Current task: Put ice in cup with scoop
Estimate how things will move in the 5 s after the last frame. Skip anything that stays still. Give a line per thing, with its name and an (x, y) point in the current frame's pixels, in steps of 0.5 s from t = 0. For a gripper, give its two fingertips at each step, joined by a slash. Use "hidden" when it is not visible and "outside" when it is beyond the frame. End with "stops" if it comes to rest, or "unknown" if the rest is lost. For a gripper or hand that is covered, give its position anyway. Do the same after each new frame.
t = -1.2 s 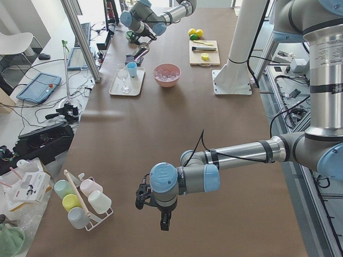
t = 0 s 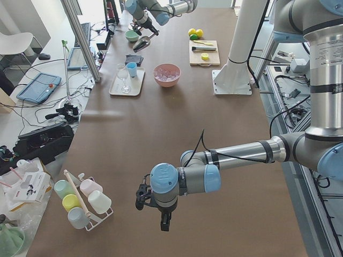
metal ice scoop: (143, 42) (152, 34) (159, 30) (164, 33) (168, 41) (169, 45) stops
robot's right gripper: (159, 35)/(158, 33) (171, 28)/(170, 27) (175, 29)/(175, 27) (180, 34)/(180, 32) (183, 42)/(183, 41) (184, 47)/(184, 46) (184, 48)/(184, 47) (182, 49)/(182, 44) (178, 41)/(178, 35) (172, 27)/(172, 22) (174, 13)/(172, 8)

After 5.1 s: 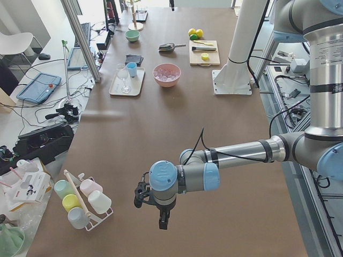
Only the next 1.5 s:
robot's right gripper: (174, 11)/(173, 6) (178, 2)/outside (179, 3)/outside (179, 5)/(178, 0)

